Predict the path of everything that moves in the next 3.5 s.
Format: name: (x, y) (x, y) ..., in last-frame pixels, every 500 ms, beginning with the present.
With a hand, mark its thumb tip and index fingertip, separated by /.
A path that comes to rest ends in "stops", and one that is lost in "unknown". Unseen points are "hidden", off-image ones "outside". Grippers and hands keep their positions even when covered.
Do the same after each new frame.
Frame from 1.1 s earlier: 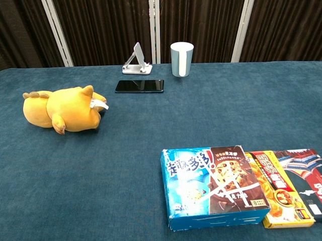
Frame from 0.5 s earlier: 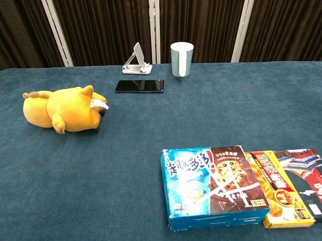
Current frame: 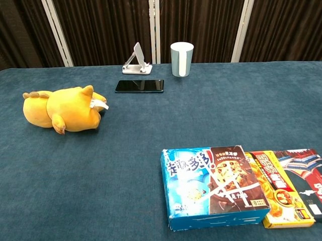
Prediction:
yellow plush toy: (64, 109) (64, 109) (64, 109) (66, 109) (71, 109) (64, 108) (51, 102) (61, 105)
five-fingered robot hand: outside outside (32, 95)/(60, 78) (53, 106)/(79, 89) (73, 112)/(99, 94) (62, 110)/(81, 91) (35, 102)/(52, 83) (32, 85)/(53, 64)

